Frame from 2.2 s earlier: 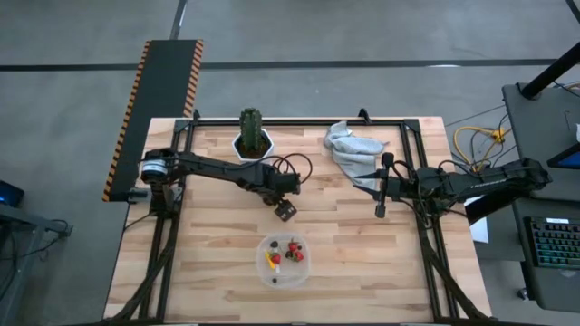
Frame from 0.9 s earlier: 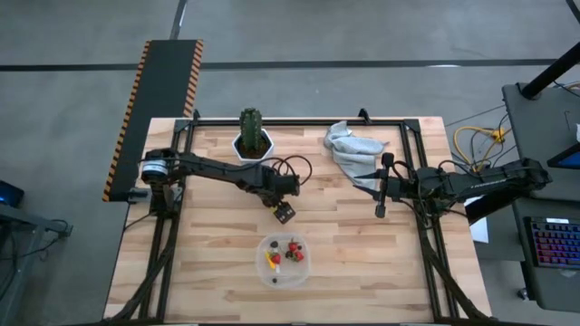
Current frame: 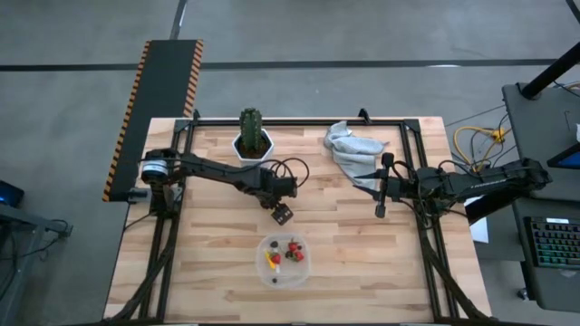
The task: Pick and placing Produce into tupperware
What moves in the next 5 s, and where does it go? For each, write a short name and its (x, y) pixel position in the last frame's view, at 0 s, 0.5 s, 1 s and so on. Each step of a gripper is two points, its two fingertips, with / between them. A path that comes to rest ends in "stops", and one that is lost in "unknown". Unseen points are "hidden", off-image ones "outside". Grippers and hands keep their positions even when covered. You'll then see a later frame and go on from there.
yellow lemon: (276, 206) (276, 206) (276, 206) (276, 206) (276, 206) (277, 206) (277, 206) (282, 205) (288, 213) (286, 244) hidden
robot's left gripper: (275, 202)/(283, 212) (278, 202)/(285, 212) (276, 204)/(282, 213) (274, 206)/(280, 214) (275, 206)/(280, 213) (275, 206)/(280, 214) (276, 206)/(280, 214) (281, 204)/(284, 213) (285, 208)/(288, 218) (282, 238)/(285, 249) (283, 258)/(285, 269)

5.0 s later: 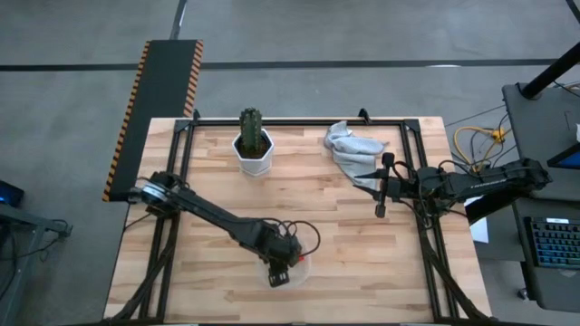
yellow lemon: hidden hidden (284, 265) hidden (290, 275) stops
robot's left gripper: (283, 258)/(285, 269) (284, 259)/(286, 269) (284, 257)/(286, 270) (290, 248)/(292, 261) (287, 198)/(286, 216) (220, 151)/(222, 168) (193, 153)/(196, 167) (199, 157)/(202, 172) (200, 157)/(202, 171) (216, 172)/(217, 186) (225, 177)/(227, 190)
robot's right gripper: (353, 184)/(354, 177) (353, 184)/(354, 177) (353, 184)/(354, 177) (353, 184)/(354, 177) (355, 182)/(356, 175) (378, 165)/(380, 159) (398, 194)/(396, 187) (373, 193)/(373, 187) (366, 200)/(365, 194) stops

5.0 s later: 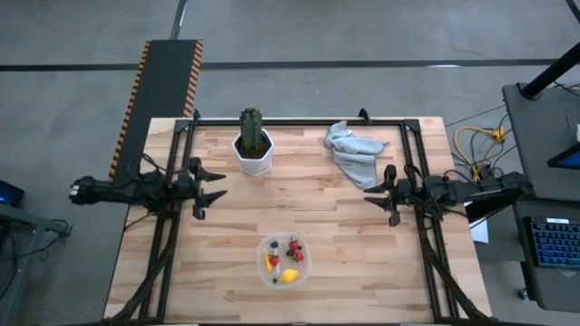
robot's left gripper: (225, 177)/(227, 190) (228, 182)/(229, 187) (229, 188)/(229, 188) stops

